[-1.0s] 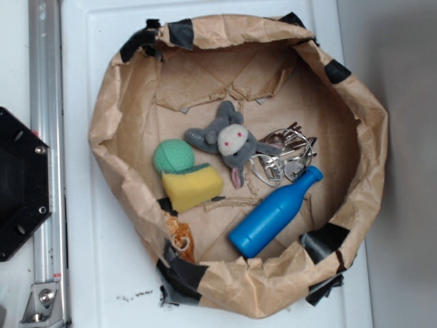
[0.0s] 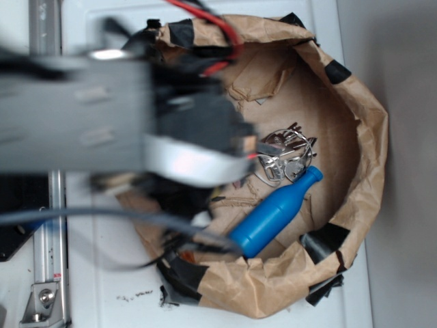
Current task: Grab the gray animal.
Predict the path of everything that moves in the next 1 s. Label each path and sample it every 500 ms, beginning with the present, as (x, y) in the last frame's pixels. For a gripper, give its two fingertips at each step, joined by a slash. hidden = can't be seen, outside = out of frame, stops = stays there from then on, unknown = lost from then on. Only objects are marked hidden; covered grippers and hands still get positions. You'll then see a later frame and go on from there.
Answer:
robot's right gripper: (199, 98)/(195, 184) (236, 80)/(234, 142) (230, 102)/(229, 152)

